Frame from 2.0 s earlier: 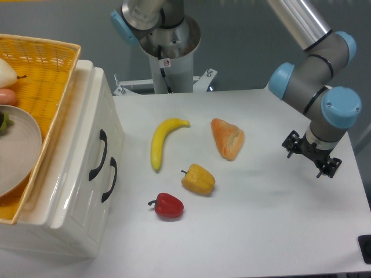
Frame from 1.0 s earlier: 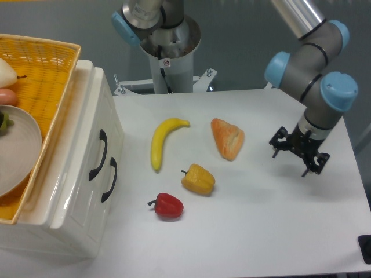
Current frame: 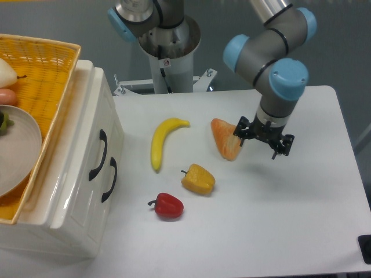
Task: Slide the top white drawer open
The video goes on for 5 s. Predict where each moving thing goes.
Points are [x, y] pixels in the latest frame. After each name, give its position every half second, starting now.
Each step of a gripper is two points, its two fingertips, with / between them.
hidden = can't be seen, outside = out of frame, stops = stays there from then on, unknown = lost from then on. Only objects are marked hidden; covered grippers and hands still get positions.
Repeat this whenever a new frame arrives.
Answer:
gripper: [271, 156]/[242, 144] [241, 152]/[209, 143] [196, 154]/[163, 144] [168, 154]/[134, 144] [155, 161]/[120, 153] [145, 161]/[110, 153] [141, 162]/[106, 154] [138, 162]/[104, 155] [136, 165]/[102, 158] stops

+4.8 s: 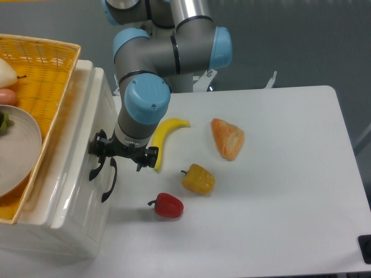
white drawer with black handle: [44, 151] [45, 151] [46, 151] [47, 151] [49, 151] [52, 151] [55, 151] [62, 152] [70, 152] [77, 153] [84, 153]
gripper: [137, 167]/[102, 159] [138, 167]/[103, 159] [140, 166]/[105, 158] [140, 165]/[105, 157] [140, 166]/[106, 157] [144, 166]/[110, 158] [148, 166]/[114, 158] [155, 166]/[120, 159] [162, 167]/[128, 159] [170, 167]/[136, 160] [175, 168]/[142, 160]

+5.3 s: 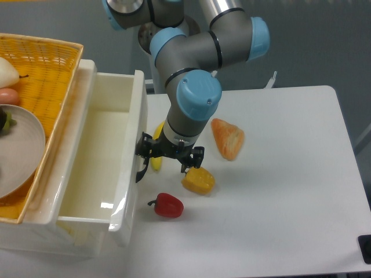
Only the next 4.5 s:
white drawer with black handle: [90, 153] [95, 153] [101, 153] [106, 154] [109, 154] stops
gripper: [180, 168]/[147, 161] [185, 168]/[152, 161] [191, 168]/[157, 161] [195, 168]/[161, 161] [199, 167]/[166, 161] [198, 169]/[165, 162] [198, 170]/[165, 163] [203, 169]/[169, 162] [221, 168]/[187, 159] [266, 162]/[232, 151]

